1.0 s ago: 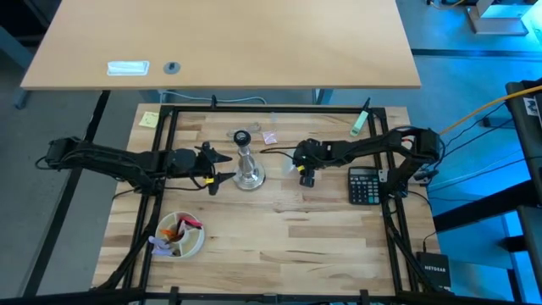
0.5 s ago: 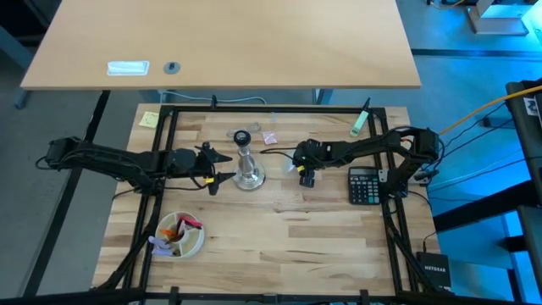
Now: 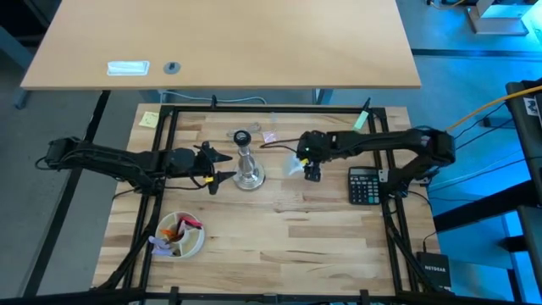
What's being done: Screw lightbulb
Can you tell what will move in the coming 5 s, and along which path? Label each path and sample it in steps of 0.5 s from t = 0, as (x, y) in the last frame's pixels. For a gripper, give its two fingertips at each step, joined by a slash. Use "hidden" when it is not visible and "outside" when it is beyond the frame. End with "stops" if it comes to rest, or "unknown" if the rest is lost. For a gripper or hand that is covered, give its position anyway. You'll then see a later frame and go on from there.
white lightbulb: (296, 167) (296, 170) (300, 179) (305, 187) (311, 192) (315, 194) (315, 195) (313, 194) (308, 191) (302, 186) (297, 179)
robot's left gripper: (232, 159)/(236, 173) (225, 158)/(226, 171) (219, 169)/(219, 173) (219, 169)/(219, 174) (214, 167)/(214, 171) stops
robot's right gripper: (304, 168)/(307, 152) (318, 154)/(323, 137) (336, 155)/(340, 141) (337, 158)/(341, 144) (333, 164)/(336, 149) stops

